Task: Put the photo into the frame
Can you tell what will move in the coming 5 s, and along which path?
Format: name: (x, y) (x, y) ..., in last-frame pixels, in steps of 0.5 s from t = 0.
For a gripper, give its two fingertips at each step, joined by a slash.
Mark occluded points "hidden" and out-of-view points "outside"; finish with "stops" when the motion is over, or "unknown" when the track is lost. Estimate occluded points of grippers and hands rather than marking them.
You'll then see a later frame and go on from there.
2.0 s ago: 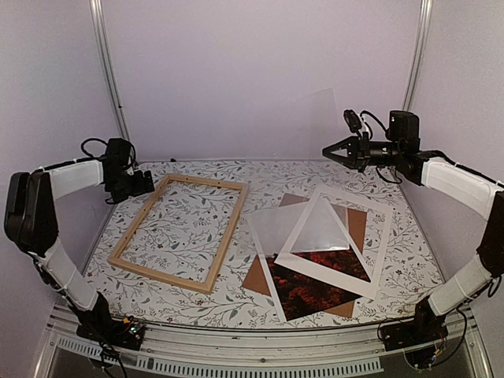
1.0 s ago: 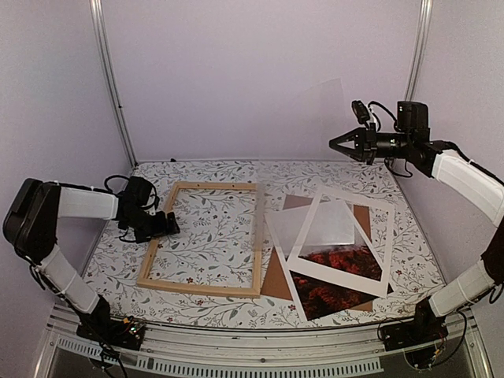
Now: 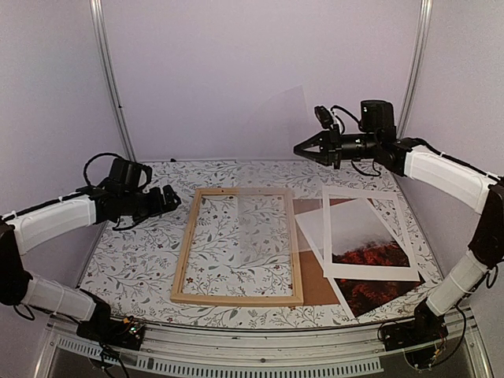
clear plastic sheet: (276, 176) (241, 208) (238, 235) (240, 243) stops
robot's left gripper: (155, 211)/(180, 200) (125, 199)/(148, 186) (134, 211)/(157, 198) (146, 216)/(170, 206) (152, 218)/(176, 209) (154, 218)/(178, 210) stops
robot's right gripper: (294, 150)/(294, 150) (258, 162)/(258, 162) (264, 225)/(264, 225) (267, 225)/(267, 225) (269, 227)/(269, 227) (269, 226)/(269, 226) (270, 225)/(270, 225) stops

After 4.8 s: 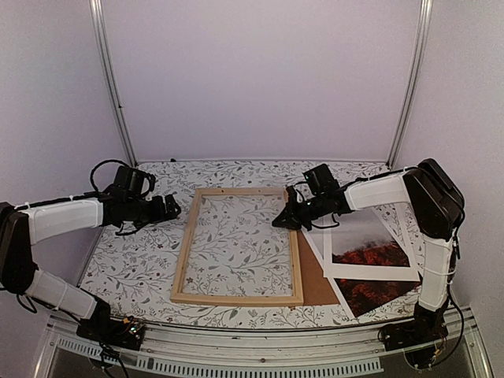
robot's left gripper: (156, 217)/(181, 210) (156, 217)/(181, 210) (156, 217)/(181, 210) (156, 217)/(181, 210) (156, 217)/(180, 210) (156, 217)/(181, 210) (158, 220)/(183, 213) (159, 221)/(185, 215) (163, 222)/(189, 217) (168, 219)/(195, 215) (176, 221)/(203, 217)

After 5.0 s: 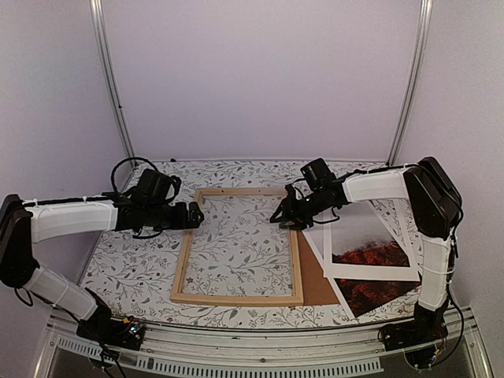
robot's left gripper: (176, 221)/(203, 217) (191, 226)/(219, 225) (202, 233)/(231, 234) (204, 235)/(232, 237) (206, 231)/(234, 233) (207, 230)/(236, 232) (207, 229)/(236, 231) (199, 225)/(228, 228) (173, 210)/(201, 211) (173, 226)/(196, 228) (167, 227)/(189, 229)
robot's right gripper: (270, 222)/(279, 227) (272, 223)/(283, 229) (273, 224)/(284, 229) (274, 224)/(286, 229) (275, 224)/(287, 228) (276, 223)/(289, 227) (279, 222)/(292, 224) (290, 214)/(305, 215) (321, 206)/(342, 206) (334, 220)/(355, 219) (371, 212)/(390, 218)

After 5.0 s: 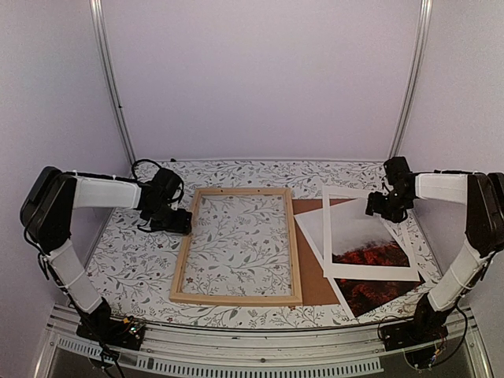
white mat border: (368, 232) (368, 232) (367, 231) (352, 228) (345, 227) stops
robot's left gripper: (168, 228)/(189, 229) (155, 221)/(181, 220) (174, 199)/(200, 196) (250, 212)/(275, 214) (288, 229)/(311, 234) (283, 229)/(306, 235) (279, 230)/(303, 236) (277, 229)/(301, 236) stops
robot's right gripper: (368, 212)/(387, 217) (399, 217)/(417, 225) (394, 221)/(407, 229) (381, 225)/(390, 230) (383, 227)/(388, 230) (383, 227)/(390, 230) (380, 227)/(390, 231) (385, 229)/(392, 232) (387, 229)/(392, 231) (386, 226)/(390, 228) (383, 220)/(387, 223)

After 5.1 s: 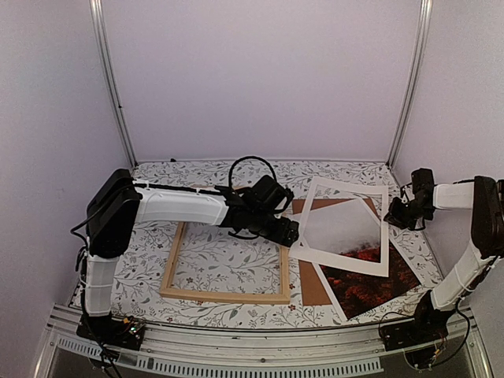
white mat border: (344, 224) (343, 222) (343, 221) (343, 217) (349, 185) (300, 167) (234, 181) (244, 233) (251, 236) (250, 236) (242, 236)
robot's left gripper: (274, 230)/(298, 238) (274, 230)/(298, 238) (273, 231)/(297, 239) (269, 230)/(294, 238) (243, 205)/(272, 211) (180, 188)/(209, 186) (131, 182)/(159, 172) (135, 188)/(163, 179) (144, 193)/(172, 186) (149, 195)/(178, 190) (151, 196)/(180, 191)
robot's right gripper: (384, 219)/(388, 222) (382, 219)/(385, 221) (381, 219)/(383, 221) (382, 216)/(382, 216) (388, 169)/(388, 169) (331, 126)/(331, 126) (276, 152)/(276, 152) (281, 205)/(281, 205) (295, 215)/(295, 215) (290, 214)/(290, 214) (279, 221)/(279, 221)

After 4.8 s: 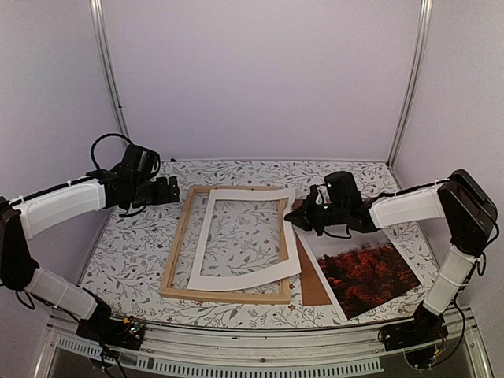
white mat border: (246, 237) (235, 235) (233, 236) stops
robot's left gripper: (150, 196)/(179, 191) (152, 196)/(180, 191) (152, 195)/(181, 191) (152, 195)/(181, 191) (152, 195)/(181, 191) (153, 195)/(182, 191) (154, 196)/(182, 192) (156, 196)/(184, 192) (180, 200)/(208, 200) (242, 212)/(272, 218) (295, 237)/(323, 247)
robot's right gripper: (285, 219)/(285, 219) (277, 221)/(277, 221) (272, 221)/(272, 221) (267, 225)/(267, 225) (268, 225)/(270, 227) (268, 224)/(274, 229) (271, 226)/(280, 233) (280, 220)/(294, 227) (346, 208)/(368, 218) (386, 219)/(405, 231) (386, 232)/(405, 243)

